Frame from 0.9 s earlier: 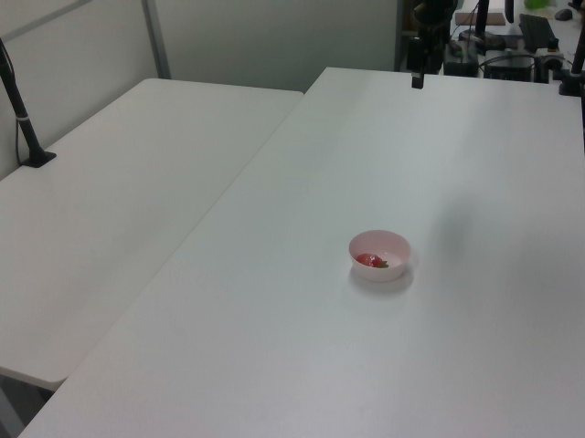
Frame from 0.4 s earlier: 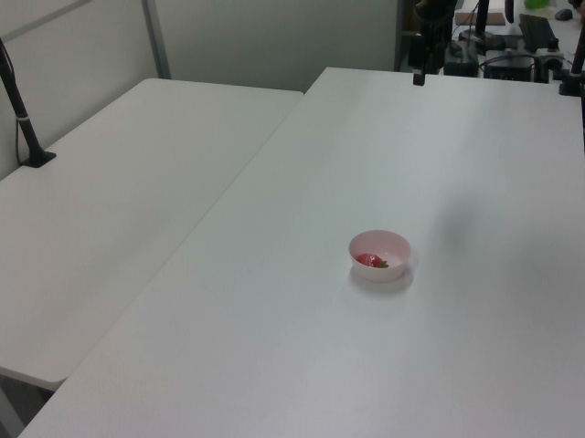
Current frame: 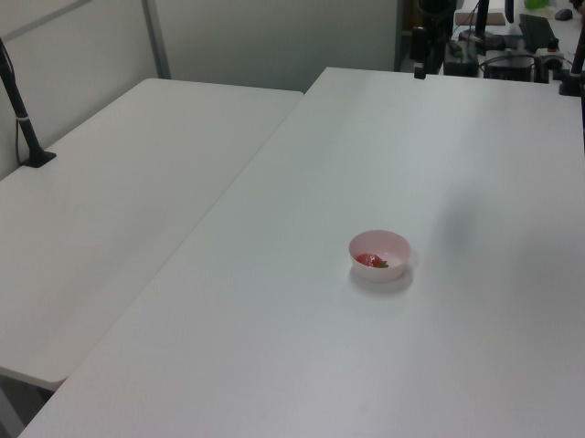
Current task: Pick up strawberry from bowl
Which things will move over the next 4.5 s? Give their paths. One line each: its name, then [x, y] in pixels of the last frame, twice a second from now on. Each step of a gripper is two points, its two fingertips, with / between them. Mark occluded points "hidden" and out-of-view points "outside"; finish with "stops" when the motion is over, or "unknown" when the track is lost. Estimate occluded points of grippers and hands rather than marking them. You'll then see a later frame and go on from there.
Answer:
red strawberry: [371, 262] [371, 262] [371, 262] [371, 262] [371, 262] [369, 262] [369, 254] [378, 222] [415, 175] [431, 185]
gripper: [437, 65]/[420, 81] [449, 68]/[437, 85] [436, 122]/[433, 143] [393, 206]/[385, 229] [382, 233]/[373, 257] [379, 252]/[371, 276] [378, 260]/[374, 273] [383, 220]/[379, 232] [424, 174]/[422, 185] [437, 187]/[435, 197]

